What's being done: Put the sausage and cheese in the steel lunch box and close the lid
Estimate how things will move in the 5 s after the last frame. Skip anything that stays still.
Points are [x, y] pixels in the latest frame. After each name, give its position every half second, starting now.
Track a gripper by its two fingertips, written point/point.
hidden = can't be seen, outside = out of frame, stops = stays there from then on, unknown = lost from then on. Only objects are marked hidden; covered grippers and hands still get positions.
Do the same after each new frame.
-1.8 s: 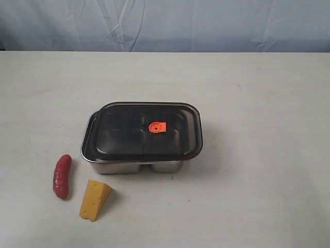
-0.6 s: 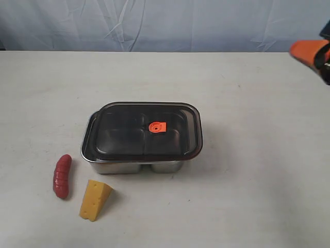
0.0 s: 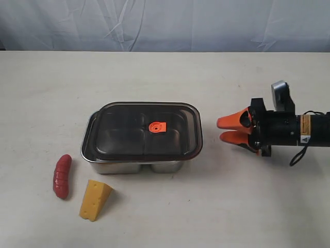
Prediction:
dark transparent lid with orange valve: [148, 131] [148, 131] [148, 131] [148, 131] [153, 95] [214, 44] [247, 64] [240, 108] [236, 132] [236, 138] [236, 144]
robot's right gripper: [216, 121]/[222, 135] [192, 120]/[198, 134] [186, 125]/[191, 137] [187, 128]/[189, 133] [190, 99]/[192, 104] [220, 51]/[225, 52] [276, 49]/[284, 43] [255, 126]/[259, 118] [240, 163]/[244, 154] [233, 183]/[243, 161] [249, 107]/[249, 107]

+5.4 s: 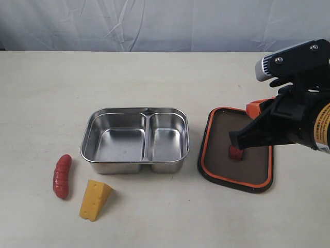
red sausage: [62, 176] [62, 176] [62, 176] [62, 176] [58, 176] [52, 159] [79, 130] [107, 118] [106, 128] [104, 139] [104, 141]
robot's left gripper: outside outside [8, 138]/[16, 137] [37, 171]/[62, 165] [50, 179]/[76, 176] [50, 179]/[66, 178] [83, 105]/[99, 106] [107, 122]/[121, 124] [104, 129]/[121, 133] [89, 102]/[89, 102] [68, 177]/[69, 177]
robot's right gripper: [250, 109]/[251, 109] [253, 110]/[253, 110] [262, 113]/[263, 113] [263, 113]/[264, 113] [264, 113]/[264, 113] [265, 114]/[265, 114] [265, 114]/[265, 114] [265, 114]/[266, 114] [270, 115]/[270, 115] [274, 116]/[274, 116] [274, 116]/[274, 116]

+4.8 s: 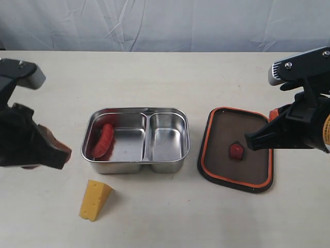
yellow cheese wedge: [95, 199] [95, 199] [95, 199] [95, 199] [95, 199] [95, 200] [100, 183] [107, 162] [113, 141] [164, 121] [167, 135]
robot's left gripper: [68, 154]/[69, 154] [64, 174]/[77, 177] [67, 180]/[87, 187] [82, 198]/[101, 214] [83, 179]/[106, 192] [82, 189]/[106, 200] [86, 196]/[103, 203] [87, 216]/[102, 224] [107, 144]/[122, 152] [163, 114]/[177, 121] [161, 116]/[178, 125]
robot's right gripper: [274, 116]/[274, 116] [274, 116]/[274, 116] [274, 116]/[274, 116] [274, 116]/[274, 116] [274, 116]/[274, 116] [274, 116]/[274, 116] [274, 116]/[274, 116] [274, 116]/[274, 116] [274, 116]/[274, 116] [302, 113]/[303, 113] [302, 123]/[302, 123]

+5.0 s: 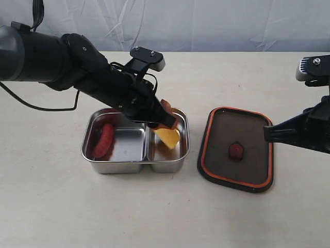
dark transparent lid with orange valve: [237, 149] [237, 149] [237, 149] [237, 149] [239, 143] [244, 122] [225, 89] [201, 81] [183, 82] [178, 76] [147, 63]
robot's left gripper: [161, 115]/[178, 125] [162, 103]/[162, 103] [119, 82]/[120, 82] [107, 109]/[107, 109] [110, 112]/[111, 113] [124, 88]/[144, 91] [140, 56]/[154, 50] [151, 72]/[164, 66] [159, 76]/[169, 71] [160, 75]/[165, 73] [134, 64]/[139, 65]
robot's right gripper: [302, 123]/[302, 123] [313, 149]/[313, 149] [291, 134]/[293, 135] [263, 160]/[284, 160] [267, 162]/[273, 162] [274, 133]/[281, 133] [262, 103]/[269, 103] [236, 98]/[243, 98] [221, 97]/[227, 97] [219, 93]/[227, 93] [236, 58]/[261, 55]

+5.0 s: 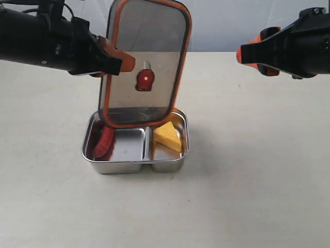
dark transparent lid with orange valve: [144, 62] [123, 63] [134, 83] [132, 93] [129, 102] [131, 113] [133, 123] [136, 134] [136, 137] [135, 138] [137, 141]
steel two-compartment lunch box: [135, 139] [135, 139] [135, 140] [135, 140] [134, 141] [134, 141] [134, 142] [134, 142] [133, 143] [133, 143] [135, 147]
yellow cheese wedge: [168, 136] [168, 136] [167, 138] [167, 140] [166, 143] [166, 144] [166, 143] [166, 143] hidden hidden [169, 150]
robot's left gripper: [129, 61]/[135, 63] [110, 60]/[113, 67] [101, 78]/[103, 86] [124, 95]/[125, 103] [129, 97]/[130, 105] [132, 119]/[133, 126] [135, 134]/[136, 142] [139, 140]/[142, 161] [136, 142]/[140, 163] [130, 141]/[137, 171] [128, 137]/[135, 167]
robot's right gripper: [240, 55]/[265, 52] [252, 43]/[278, 41] [253, 45]/[278, 42] [252, 49]/[278, 46] [253, 56]/[279, 52] [253, 60]/[279, 55] [253, 60]/[279, 56] [253, 66]/[279, 62] [248, 89]/[272, 87] stops

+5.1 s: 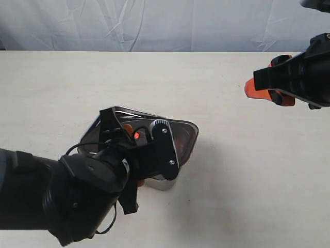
robot's left gripper: [128, 137]/[135, 167] [125, 137]/[132, 168] [122, 141]/[127, 174] [108, 146]/[114, 178] [103, 139]/[110, 172] [61, 122]/[61, 122] [29, 125]/[29, 125] [24, 123]/[25, 123] [25, 123]/[25, 123] [25, 123]/[25, 123] [29, 129]/[29, 130]
robot's right gripper: [247, 90]/[272, 88] [247, 91]/[272, 89] [247, 91]/[272, 89] [247, 91]/[272, 89] [247, 101]/[268, 100] [214, 158]/[214, 158] [179, 176]/[179, 176] [181, 194]/[181, 194] [180, 192]/[180, 192] [172, 179]/[172, 179] [181, 201]/[181, 201]

